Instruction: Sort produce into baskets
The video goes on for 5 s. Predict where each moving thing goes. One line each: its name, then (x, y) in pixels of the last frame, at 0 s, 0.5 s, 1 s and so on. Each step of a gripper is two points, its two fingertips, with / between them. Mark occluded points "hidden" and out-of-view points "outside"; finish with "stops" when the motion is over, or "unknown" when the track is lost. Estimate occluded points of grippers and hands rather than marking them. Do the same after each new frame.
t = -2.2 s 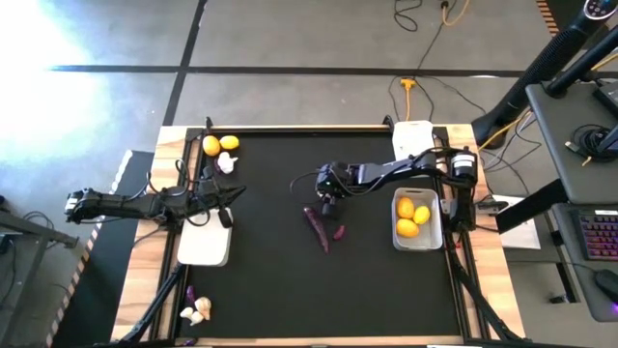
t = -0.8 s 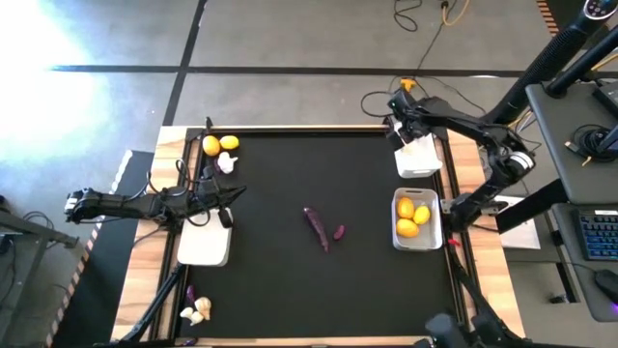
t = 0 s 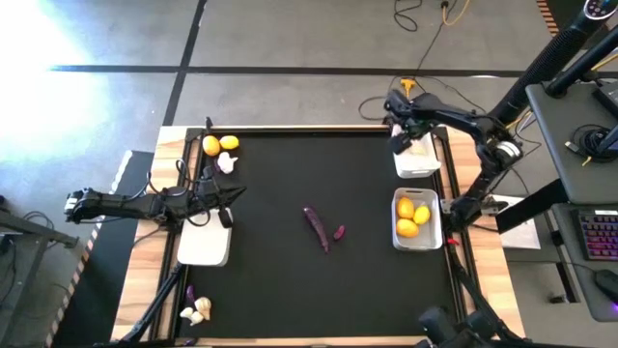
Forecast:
small purple eggplant: (339, 233) (339, 233) (339, 233) (339, 233) (339, 233) (339, 233) (339, 233) (344, 231) (352, 228) stops
left gripper: (246, 187)/(246, 189) (246, 187)/(246, 189) (232, 174)/(240, 186) (218, 160)/(234, 183) (224, 160)/(250, 174) (290, 189)/(303, 189) (301, 213)/(319, 210) (313, 222)/(334, 218) (321, 222)/(338, 219) (323, 224)/(333, 221) (320, 227)/(331, 225)
right gripper: (405, 146)/(422, 133) (388, 151)/(396, 132) (367, 189)/(372, 174) (347, 227)/(349, 215) (344, 254)/(343, 246) (340, 258)/(339, 251) (348, 264)/(347, 258) (351, 265)/(351, 259) stops

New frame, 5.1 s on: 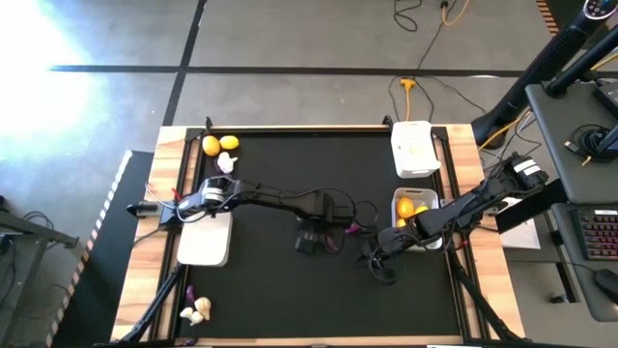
long purple eggplant: (325, 230) hidden hidden hidden (217, 230) hidden hidden (195, 242) stops
left gripper: (320, 228)/(330, 225) (316, 228)/(326, 225) (305, 227)/(315, 225) (265, 226)/(275, 227) (227, 228)/(237, 231) (206, 231)/(217, 236) (198, 237)/(209, 240) (198, 235)/(218, 241) (268, 216)/(285, 232) (327, 214)/(337, 234) (340, 218)/(347, 233)
right gripper: (355, 265)/(354, 259) (356, 264)/(355, 259) (357, 264)/(356, 258) (355, 265)/(354, 259) (353, 265)/(353, 259) (350, 259)/(351, 252) (346, 250)/(349, 239) (346, 248)/(349, 236) (367, 245)/(367, 226) (372, 241)/(370, 224) (370, 237)/(369, 224)

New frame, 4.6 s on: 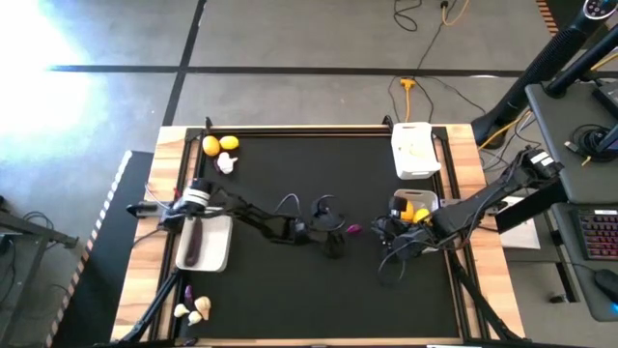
small purple eggplant: (352, 229) (350, 228) (348, 226) hidden hidden hidden hidden (222, 248) stops
left gripper: (337, 215)/(346, 235) (340, 218)/(347, 233) (344, 222)/(349, 231) (297, 230)/(303, 237) (251, 237)/(258, 242) (213, 242)/(223, 246) (210, 239)/(229, 246) (224, 176)/(250, 176) (230, 153)/(254, 159) (217, 160)/(241, 163) (216, 161)/(237, 168)

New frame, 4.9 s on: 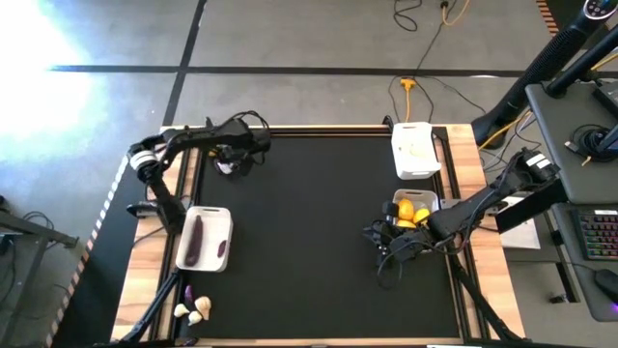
large white garlic bulb: (227, 164) (227, 165) (228, 166) (231, 171) hidden (323, 216) (323, 213) (328, 206) (336, 196) hidden hidden
left gripper: (215, 162)/(238, 167) (219, 158)/(234, 171) (224, 159)/(232, 173) (228, 163)/(235, 178) (299, 185)/(301, 199) (316, 204)/(318, 218) (314, 203)/(318, 222) (305, 202)/(308, 226) (295, 205)/(296, 231) stops
right gripper: (361, 236)/(361, 229) (363, 236)/(363, 229) (363, 237)/(363, 229) (364, 240)/(363, 229) (365, 245)/(364, 228) (344, 249)/(343, 228) (329, 231)/(330, 209) (327, 215)/(331, 196) (334, 204)/(339, 189) (355, 188)/(362, 173) (381, 170)/(387, 155)

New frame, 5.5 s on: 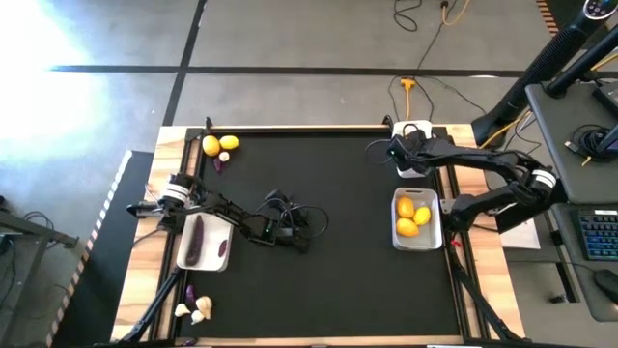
small garlic bulb: (224, 157) (224, 157) (224, 157) hidden hidden hidden hidden hidden hidden (306, 200) (317, 211)
left gripper: (294, 205)/(295, 230) (261, 189)/(271, 206) (228, 173)/(247, 182) (213, 162)/(236, 167) (212, 156)/(234, 160) (215, 154)/(233, 160) (220, 152)/(230, 161) (232, 154)/(237, 161) (258, 165)/(261, 172) (306, 196)/(304, 204) (315, 205)/(313, 217)
right gripper: (407, 153)/(413, 136) (382, 177)/(390, 160) (358, 202)/(366, 184) (345, 226)/(351, 208) (340, 245)/(342, 228) (337, 246)/(338, 230) (336, 245)/(338, 229) (337, 245)/(339, 229) (338, 245)/(339, 230) (341, 247)/(341, 231) (336, 239)/(339, 222)

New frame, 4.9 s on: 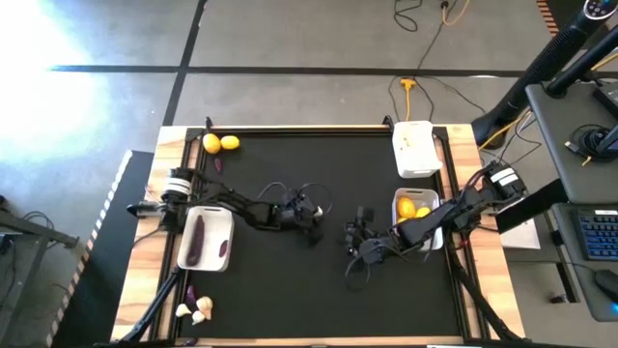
small garlic bulb: (318, 211) (317, 210) (318, 206) hidden hidden hidden hidden hidden hidden hidden (403, 142)
left gripper: (319, 207)/(316, 215) (303, 203)/(305, 223) (292, 207)/(294, 228) (287, 209)/(289, 231) (287, 209)/(289, 230) (285, 209)/(287, 230) (285, 209)/(287, 230) (289, 213)/(290, 235) (263, 244)/(257, 262) (230, 281)/(215, 294) (209, 304)/(189, 314)
right gripper: (337, 244)/(339, 226) (330, 225)/(335, 210) (320, 214)/(325, 204) (323, 206)/(328, 198) (362, 177)/(366, 170) (394, 151)/(399, 144) (396, 149)/(406, 136) (387, 153)/(396, 136) (367, 179)/(373, 164) (345, 210)/(347, 198) (331, 228)/(331, 218)

